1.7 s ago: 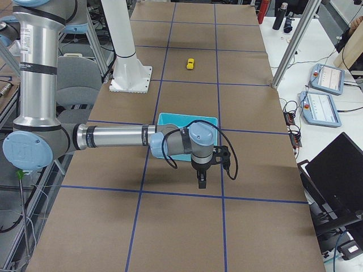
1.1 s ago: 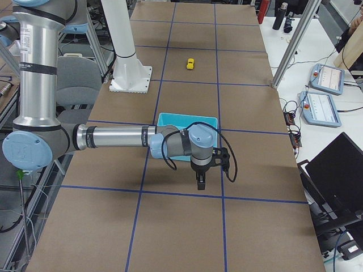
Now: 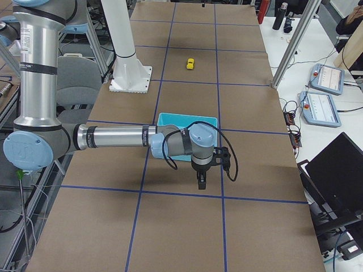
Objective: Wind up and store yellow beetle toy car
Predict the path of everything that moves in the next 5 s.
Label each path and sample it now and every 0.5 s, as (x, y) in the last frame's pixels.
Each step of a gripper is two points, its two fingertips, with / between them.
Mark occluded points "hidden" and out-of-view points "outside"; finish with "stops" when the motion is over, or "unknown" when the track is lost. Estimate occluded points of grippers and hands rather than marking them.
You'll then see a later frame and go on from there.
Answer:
robot's left gripper: (208, 5)/(205, 9) (210, 25)/(204, 30) (205, 39)/(196, 43) (202, 43)/(191, 46) (203, 49)/(192, 50) (199, 57)/(187, 56) (193, 62)/(181, 61) (195, 65)/(183, 64) (196, 66)/(184, 64) (195, 67)/(186, 65) (195, 67)/(188, 66)

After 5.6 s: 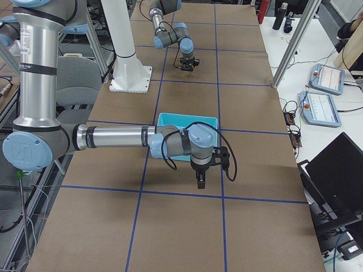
yellow beetle toy car: (191, 63) (195, 59) (200, 54) (204, 50) (202, 49) (201, 47) (200, 46) (202, 46) stops
robot's left gripper: (195, 68)/(189, 67) (201, 63)/(194, 63) (209, 55)/(203, 55) (208, 54)/(202, 54) (207, 53)/(200, 52) (206, 52)/(200, 51) (205, 50)/(199, 50) (208, 50)/(202, 49) stops

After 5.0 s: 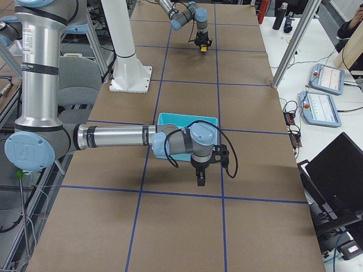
yellow beetle toy car: (204, 47) (203, 47) (202, 46) (201, 46) (201, 45) (200, 44) (200, 43) (200, 42) (200, 41) (200, 41) (199, 44)
robot's left gripper: (209, 51)/(203, 51) (208, 50)/(202, 50) (207, 50)/(201, 49) (206, 50)/(200, 49) (206, 49)/(200, 49) (206, 48)/(200, 47) (205, 47)/(200, 46) (205, 46)/(200, 45) stops

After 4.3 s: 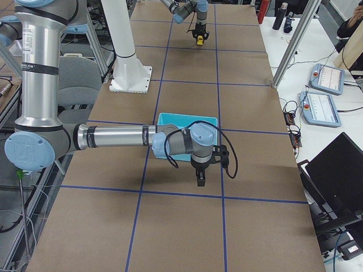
yellow beetle toy car: (200, 40) (199, 43) (199, 45) (198, 50) (193, 74) (187, 98) (183, 116) hidden hidden hidden hidden
robot's left gripper: (205, 45)/(199, 44) (205, 44)/(200, 43) (205, 43)/(199, 42) (207, 43)/(198, 41) (208, 42)/(198, 41) (208, 42)/(198, 40) (210, 40)/(200, 39) (215, 29)/(205, 31) (215, 18)/(209, 22) (210, 6)/(207, 10) outside/(207, 2)
robot's right gripper: (198, 165)/(200, 183) (198, 165)/(200, 183) (198, 165)/(200, 183) (198, 165)/(200, 183) (198, 165)/(200, 183) (198, 164)/(200, 183) (198, 164)/(200, 183) (202, 161)/(204, 179) (204, 141)/(208, 158) (198, 105)/(206, 119) (182, 89)/(195, 96)

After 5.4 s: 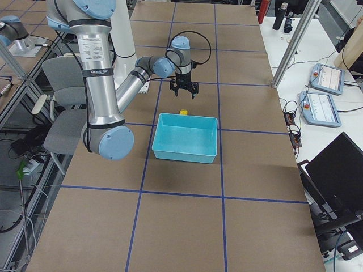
yellow beetle toy car: (183, 116) (183, 116) (183, 116) (183, 116) (182, 115) (181, 114) (182, 114) (184, 114) (187, 114) (187, 126) (186, 139)
robot's right gripper: (178, 96)/(193, 99) (178, 106)/(193, 106) (176, 109)/(190, 110) (176, 112)/(189, 113) (175, 114)/(189, 115) (174, 115)/(188, 116) (179, 112)/(186, 113) (182, 102)/(189, 102) (185, 107)/(193, 106) (180, 131)/(188, 129) (182, 138)/(190, 138)

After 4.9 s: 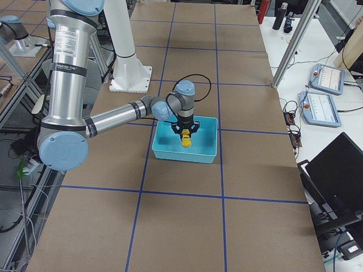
robot's right gripper: (181, 137)/(189, 137) (180, 139)/(188, 138) (179, 139)/(187, 139) (176, 137)/(191, 137) (184, 129)/(200, 130) (198, 128)/(214, 136) (200, 142)/(206, 159) (195, 164)/(196, 185) stops

